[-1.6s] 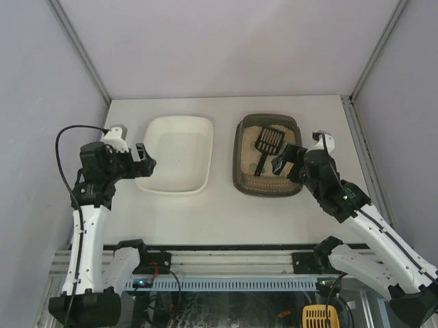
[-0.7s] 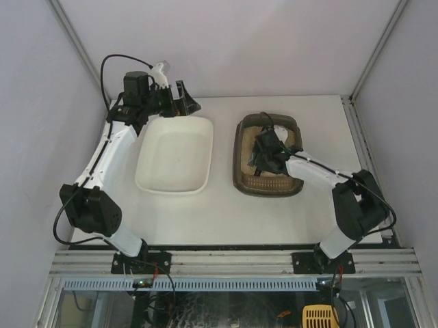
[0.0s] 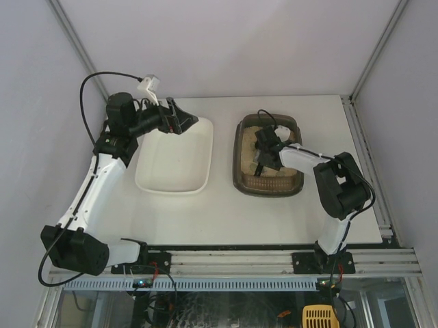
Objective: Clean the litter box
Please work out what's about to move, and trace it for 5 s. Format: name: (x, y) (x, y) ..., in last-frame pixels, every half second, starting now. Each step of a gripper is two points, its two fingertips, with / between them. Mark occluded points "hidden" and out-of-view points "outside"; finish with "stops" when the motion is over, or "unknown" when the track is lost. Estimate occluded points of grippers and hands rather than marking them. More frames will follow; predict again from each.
black slotted litter scoop: (267, 146) (265, 143) (262, 141) (256, 142) (250, 147) (254, 144) (256, 144) (255, 146) (256, 145) (262, 145) (278, 146)
robot's left gripper: (180, 114)/(197, 118) (190, 113)/(205, 115) (215, 110)/(226, 104) (244, 133)/(256, 128) (250, 136)/(258, 134) (254, 134)/(255, 134) (256, 127)/(257, 127) (255, 134)/(256, 134) (255, 133)/(256, 133) (247, 138)/(260, 132) (229, 137)/(245, 125)
robot's right gripper: (261, 161)/(272, 165) (262, 159)/(264, 160) (263, 153)/(265, 154) (253, 156)/(256, 156) (250, 163)/(252, 163) (251, 170)/(266, 171) (251, 174)/(261, 177) (250, 169)/(254, 172) (251, 167)/(253, 169) (258, 169)/(259, 170) (273, 167)/(275, 168)

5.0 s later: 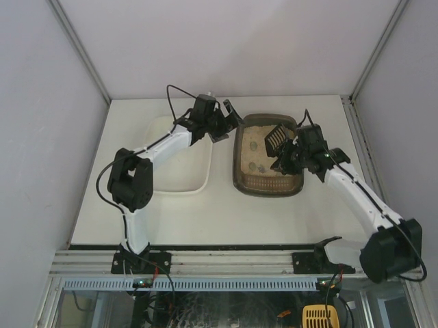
black slotted litter scoop: (279, 146) (272, 146) (265, 146) (259, 146) (265, 150) (269, 151) (272, 151) (276, 152) (274, 149) (267, 144) (246, 138)
grey-green litter clump: (253, 146) (253, 146) (252, 146) (251, 145) (254, 148) (260, 151) (265, 152) (268, 151) (265, 147) (257, 140) (235, 137)
robot's left gripper: (229, 136)/(245, 125) (225, 147)/(240, 133) (227, 145)/(242, 131) (226, 143)/(241, 128) (215, 137)/(230, 122) (184, 125)/(202, 114) (155, 116)/(179, 110) (140, 121)/(165, 114) (139, 127)/(163, 120) (128, 130)/(150, 122) (113, 125)/(138, 117)
robot's right gripper: (273, 168)/(275, 168) (271, 169)/(273, 170) (263, 166)/(265, 166) (256, 168)/(258, 168) (260, 171)/(262, 171) (261, 171)/(262, 172) (269, 174)/(270, 175) (269, 173)/(270, 174) (267, 171)/(267, 172) (264, 166)/(264, 167) (260, 164)/(260, 165)

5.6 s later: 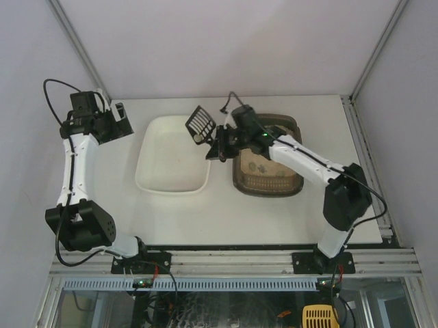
black slotted litter scoop: (204, 131) (219, 140) (234, 149) (281, 144) (280, 143) (276, 143) (271, 143) (271, 145) (275, 150) (279, 155) (281, 153)
grey-green litter clump: (198, 138) (182, 161) (165, 184) (169, 187) stops
grey-green litter clump: hidden hidden hidden (269, 143) (269, 143) (266, 144) (264, 145) (263, 146) (267, 148) (271, 150) (274, 152)
robot's left gripper: (108, 139)/(131, 131) (107, 138)/(130, 130) (132, 133)/(154, 128) (208, 127)/(227, 122) (227, 139)/(244, 128) (232, 139)/(248, 127) (232, 141)/(248, 130) (223, 140)/(240, 129) (211, 136)/(230, 128) (197, 141)/(216, 135) (193, 141)/(213, 135)
robot's right gripper: (207, 159)/(209, 159) (206, 177)/(207, 176) (240, 166)/(242, 165) (281, 167)/(283, 167) (279, 164)/(281, 164) (276, 164)/(278, 164) (265, 168)/(267, 169) (266, 171)/(268, 171) (265, 184)/(266, 185) (265, 179)/(266, 180) (266, 177)/(266, 178)

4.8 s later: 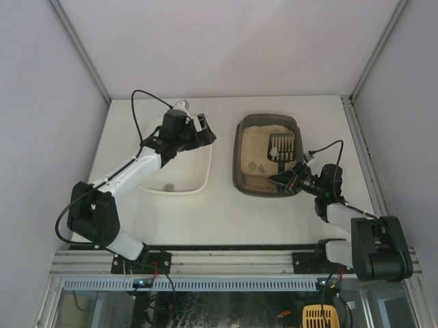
black slotted litter scoop: (281, 153) (279, 153) (252, 140) (212, 158) (190, 165) (189, 163) (224, 147) (283, 148) stops
grey-green litter clump: (274, 152) (273, 152) (244, 142) hidden hidden hidden hidden hidden hidden hidden hidden
robot's left gripper: (194, 142)/(214, 136) (192, 141)/(213, 136) (159, 133)/(177, 122) (124, 129)/(140, 114) (124, 130)/(140, 114) (125, 129)/(140, 114) (146, 126)/(163, 113) (215, 131)/(232, 123) (225, 137)/(242, 128) stops
robot's right gripper: (267, 178)/(267, 179) (264, 176)/(264, 177) (242, 168)/(243, 168) (200, 176)/(202, 176) (214, 183)/(216, 181) (213, 180)/(215, 179) (246, 165)/(248, 164) (284, 174)/(286, 174) (287, 169)/(289, 169) (288, 170)/(290, 170) (279, 171)/(281, 171)

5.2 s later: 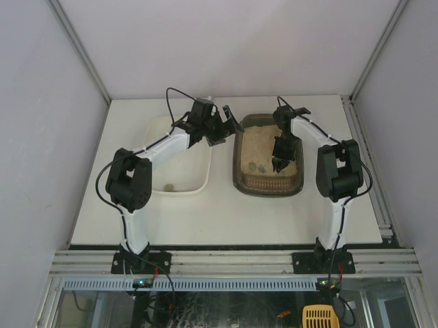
black slotted litter scoop: (281, 146) (281, 142) (277, 149) (276, 155) (273, 156) (270, 151) (264, 150) (251, 154) (237, 155) (217, 159) (197, 163)
grey-green litter clump: hidden (273, 141) (270, 144) (268, 149) (268, 154) (267, 151) (263, 146) (255, 146) (242, 144) (208, 153) (173, 162)
robot's left gripper: (226, 140)/(243, 131) (226, 140)/(243, 131) (220, 143)/(238, 136) (207, 137)/(227, 132) (196, 145)/(216, 141) (194, 145)/(214, 141) (194, 145)/(214, 141) (193, 145)/(214, 141) (162, 123)/(182, 118) (134, 135)/(153, 125) (135, 141)/(154, 131)
robot's right gripper: (276, 171)/(278, 172) (267, 166)/(269, 167) (265, 174)/(266, 175) (259, 184)/(259, 185) (258, 182)/(258, 183) (252, 176)/(252, 177) (250, 174)/(250, 175) (252, 171)/(252, 172) (228, 185)/(229, 186) (197, 183)/(199, 182) (221, 185)/(223, 183)

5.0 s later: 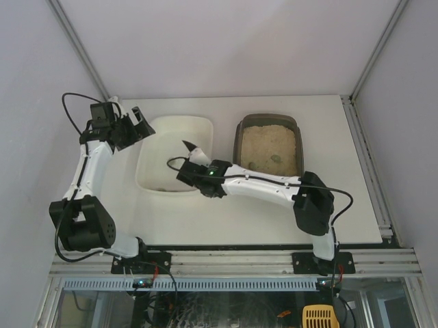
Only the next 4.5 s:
black slotted litter scoop: (196, 163) (282, 150) (291, 153) (285, 153) (280, 151) (274, 150) (271, 150) (267, 150) (260, 148) (260, 152)
grey-green litter clump: (276, 159) (276, 159) (276, 159) (274, 158) (268, 155) (260, 153) (254, 152) (248, 151) hidden hidden
robot's left gripper: (135, 141)/(154, 132) (188, 139)/(208, 134) (221, 139)/(238, 131) (229, 145)/(246, 136) (227, 149)/(245, 140) (224, 152)/(242, 144) (221, 152)/(239, 144) stops
robot's right gripper: (221, 184)/(223, 183) (278, 174)/(280, 174) (281, 183)/(283, 183) (276, 182)/(278, 183) (268, 179)/(270, 179) (257, 170)/(259, 171) (257, 173)/(259, 174) (254, 179)/(256, 180) (246, 172)/(247, 173) (247, 174)/(248, 175)

